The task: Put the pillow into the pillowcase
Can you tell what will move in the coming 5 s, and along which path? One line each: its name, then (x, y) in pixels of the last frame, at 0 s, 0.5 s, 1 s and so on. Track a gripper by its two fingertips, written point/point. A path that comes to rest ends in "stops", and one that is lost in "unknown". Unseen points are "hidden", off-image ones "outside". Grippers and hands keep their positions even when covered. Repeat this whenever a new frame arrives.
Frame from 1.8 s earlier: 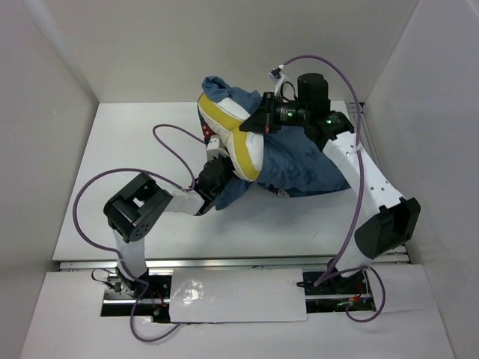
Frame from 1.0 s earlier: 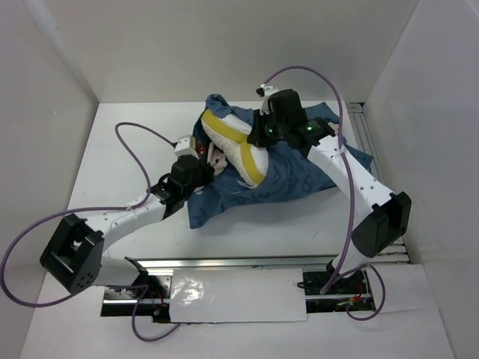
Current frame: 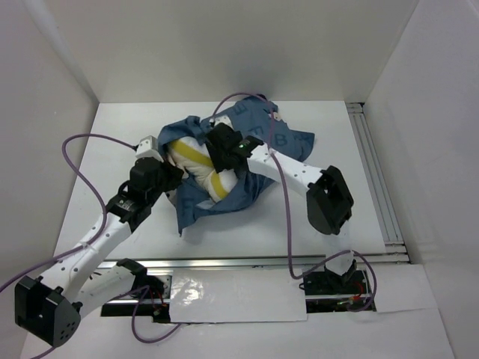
white pillow with yellow band: (228, 155) (226, 156) (226, 153) (213, 153) (213, 153) (219, 156) (222, 158) (222, 158) (223, 158) (225, 156) (229, 150)
blue cartoon pillowcase: (232, 159) (233, 153) (232, 154) (217, 158) (217, 159) (218, 168) (218, 172) (218, 172) (219, 172) (221, 167) (228, 150)
robot's left gripper: (181, 170)/(181, 170) (183, 163)/(183, 163) (180, 165)/(180, 165) (166, 180)/(166, 180) (165, 169)/(165, 169) (183, 169)/(193, 168) (166, 179)/(186, 172) (180, 214)/(195, 201) (183, 214)/(189, 205) (190, 192)/(190, 192) (186, 175)/(186, 175)
robot's right gripper: (223, 164)/(240, 158) (193, 167)/(206, 154) (196, 162)/(196, 161) (190, 166)/(190, 166) (193, 164)/(193, 164) (188, 188)/(188, 188) (193, 193)/(193, 193) (193, 193)/(193, 193) (194, 192)/(194, 192) (196, 191)/(196, 191) (198, 185)/(198, 185)

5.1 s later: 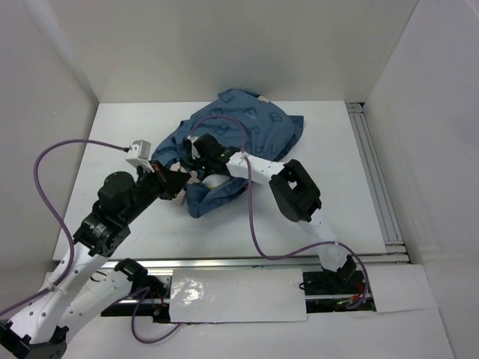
white pillow with yellow band: (230, 148) (231, 154) (231, 158) (230, 157) (228, 155) (228, 155) hidden hidden hidden hidden (212, 145)
blue cartoon pillowcase: (230, 147) (231, 155) (231, 160) (229, 159) (226, 158) (226, 158) (226, 160) (221, 167) (222, 168) (219, 164) (204, 151)
robot's left gripper: (189, 172)/(189, 172) (177, 176)/(198, 171) (156, 179)/(179, 168) (165, 173)/(176, 168) (159, 157)/(159, 157) (140, 149)/(140, 149) (139, 145)/(155, 134) (117, 159)/(135, 145) (130, 173)/(146, 159) (124, 155)/(130, 148) (151, 166)/(168, 153)
robot's right gripper: (195, 184)/(195, 184) (189, 183)/(195, 179) (198, 161)/(207, 154) (209, 212)/(214, 205) (212, 218)/(216, 211) (228, 194)/(228, 194) (234, 202)/(243, 195) (229, 198)/(243, 188) (242, 222)/(254, 212) (241, 203)/(257, 194) (188, 158)/(199, 155)

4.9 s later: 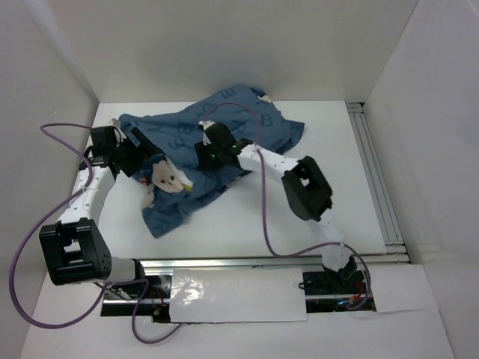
blue cartoon pillowcase: (205, 153) (201, 146) (201, 144) (201, 144) (197, 143) (203, 129) (222, 152) (228, 122) (224, 88) (240, 149) (234, 187)
robot's left gripper: (145, 165)/(161, 151) (141, 191)/(158, 174) (127, 222)/(138, 200) (126, 221)/(136, 202) (132, 197)/(132, 197) (118, 165)/(118, 165) (94, 119)/(94, 119) (99, 77)/(99, 77) (73, 54)/(73, 54) (45, 60)/(45, 60) (135, 138)/(138, 135)
robot's right gripper: (201, 168)/(211, 164) (254, 124)/(271, 126) (290, 138)/(304, 143) (285, 142)/(298, 147) (278, 146)/(278, 146) (294, 110)/(294, 110) (346, 76)/(346, 76) (343, 36)/(343, 36) (371, 11)/(371, 11) (429, 4)/(429, 4) (325, 122)/(325, 122)

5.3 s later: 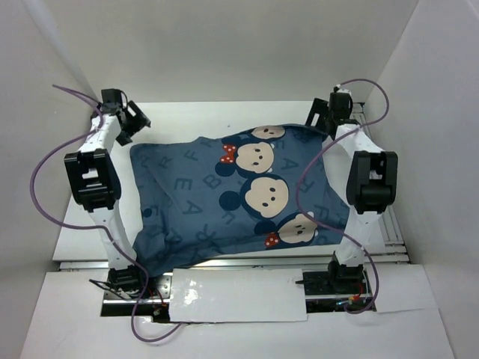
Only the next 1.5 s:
robot's left gripper: (132, 140)/(148, 126) (128, 132)/(147, 116) (146, 184)/(165, 169) (133, 166)/(153, 149)
robot's right gripper: (309, 120)/(330, 127) (316, 107)/(340, 112) (306, 121)/(312, 122) (334, 101)/(357, 111)

